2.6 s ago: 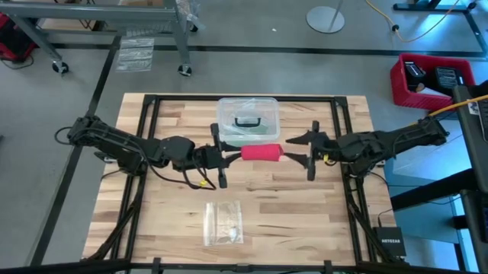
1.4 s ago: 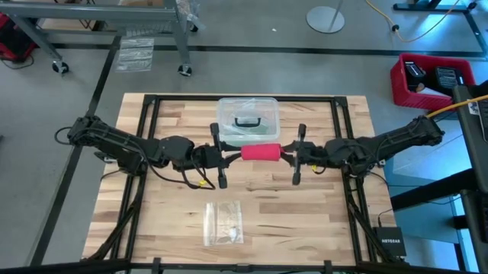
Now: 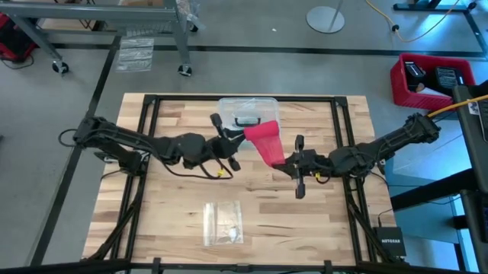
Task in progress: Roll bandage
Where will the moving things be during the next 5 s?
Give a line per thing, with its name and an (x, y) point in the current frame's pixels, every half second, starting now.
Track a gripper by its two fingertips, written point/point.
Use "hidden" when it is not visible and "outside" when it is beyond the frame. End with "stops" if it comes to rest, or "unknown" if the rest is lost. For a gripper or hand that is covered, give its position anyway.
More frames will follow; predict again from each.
pink bandage roll: (265, 138) (268, 150) (268, 163) (267, 167) (267, 167) (266, 167) (266, 178) (266, 176) (266, 171) stops
robot's left gripper: (251, 129)/(251, 130) (256, 146)/(257, 147) (258, 165)/(258, 166) (258, 169)/(258, 169) (257, 169)/(257, 170) (256, 172)/(256, 173) (256, 176)/(256, 176) (255, 177)/(255, 177) (255, 168)/(255, 168) (257, 164)/(257, 165) (257, 162)/(257, 163)
robot's right gripper: (271, 166)/(271, 166) (271, 163)/(271, 162) (269, 155)/(269, 153) (266, 169)/(267, 160) (264, 168)/(265, 157) (265, 159)/(269, 151) (265, 173)/(267, 165) (284, 166)/(285, 156) (282, 174)/(283, 163) (279, 175)/(280, 163) (275, 175)/(276, 164)

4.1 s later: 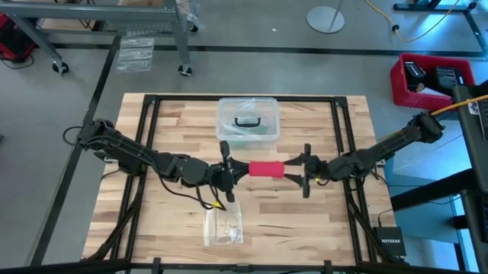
pink bandage roll: (266, 170) (268, 165) (263, 169) (254, 180) (258, 181) stops
robot's left gripper: (255, 167)/(255, 168) (257, 163)/(257, 164) (256, 163)/(256, 164) (245, 177)/(245, 178) (250, 178)/(250, 179) (251, 179)/(251, 180) (251, 180)/(251, 181) (251, 181)/(251, 181) (249, 182)/(249, 185) (240, 181)/(240, 184) (237, 179)/(237, 182)
robot's right gripper: (281, 174)/(282, 164) (278, 177)/(278, 165) (275, 175)/(276, 164) (280, 188)/(280, 178) (272, 188)/(271, 177) (263, 192)/(262, 176) (261, 191)/(260, 177) (263, 189)/(262, 177) stops

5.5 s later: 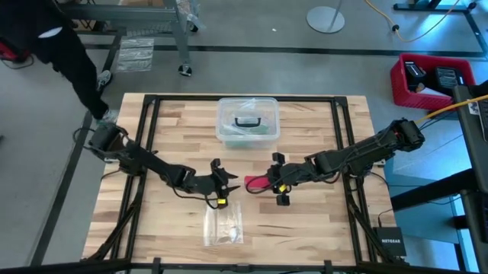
pink bandage roll: (258, 182) (257, 182) (256, 184) (256, 187) (255, 188) (253, 188) stops
robot's left gripper: (238, 178)/(240, 187) (247, 176)/(249, 184) (251, 181)/(251, 185) (245, 198)/(245, 198) (245, 198)/(245, 199) (245, 198)/(245, 199) (245, 198)/(245, 199) (243, 203)/(243, 203) (246, 198)/(246, 198) stops
robot's right gripper: (262, 187)/(262, 179) (260, 187)/(260, 179) (260, 187)/(260, 179) (265, 188)/(265, 180) (262, 190)/(263, 183) (260, 195)/(262, 182) (271, 190)/(271, 177) (275, 198)/(274, 186) (268, 196)/(267, 185) (262, 204)/(262, 193) (263, 207)/(263, 195)

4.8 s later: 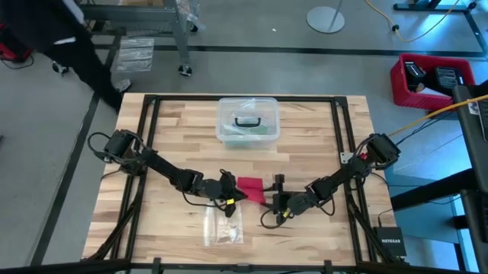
pink bandage roll: (250, 188) (250, 188) (250, 187) (250, 187) (251, 188) (251, 184) (251, 181) (251, 179) (251, 177) (252, 181) (253, 184)
robot's left gripper: (247, 196)/(248, 197) (248, 196)/(248, 197) (248, 197)/(248, 197) (247, 197)/(247, 197) (236, 198)/(236, 204) (238, 183)/(238, 189) (243, 184)/(243, 190) (248, 175)/(248, 181) (248, 180)/(247, 186) (247, 184)/(246, 190) (246, 187)/(245, 192)
robot's right gripper: (260, 203)/(261, 191) (263, 201)/(264, 189) (257, 202)/(258, 191) (257, 196)/(257, 196) (256, 197)/(256, 196) (254, 187)/(254, 187) (255, 182)/(255, 182) (255, 178)/(255, 178) (256, 173)/(256, 173) (261, 169)/(261, 169) (261, 174)/(265, 166)

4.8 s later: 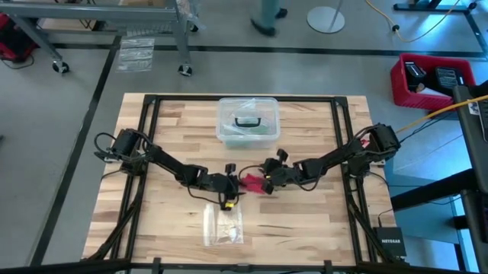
robot's right gripper: (259, 169)/(261, 165) (258, 187)/(260, 175) (251, 196)/(253, 181) (255, 196)/(257, 181) (254, 194)/(257, 179) (254, 195)/(256, 180) (253, 206)/(255, 190) (257, 200)/(260, 185) (255, 202)/(259, 187) (255, 202)/(258, 188) (256, 194)/(257, 189)

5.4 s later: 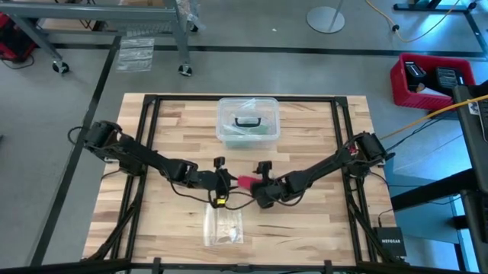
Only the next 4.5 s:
clear plastic bag: (223, 223) (223, 223) (223, 223) (224, 220) (224, 214) (224, 214) (222, 216) (223, 213) (229, 203) (235, 193)
robot's left gripper: (238, 180)/(238, 186) (237, 182)/(237, 188) (222, 187)/(222, 193) (214, 217)/(213, 223) (221, 211)/(220, 217) (232, 189)/(232, 197) (235, 197)/(235, 201) (234, 200)/(234, 200) (234, 178)/(234, 178) (235, 178)/(235, 178)
robot's right gripper: (254, 188)/(254, 172) (256, 198)/(257, 178) (274, 197)/(274, 177) (260, 216)/(261, 196) (256, 221)/(256, 201) (254, 216)/(255, 195) (253, 210)/(256, 190) (249, 204)/(254, 185) (242, 202)/(247, 184) (237, 203)/(240, 189)

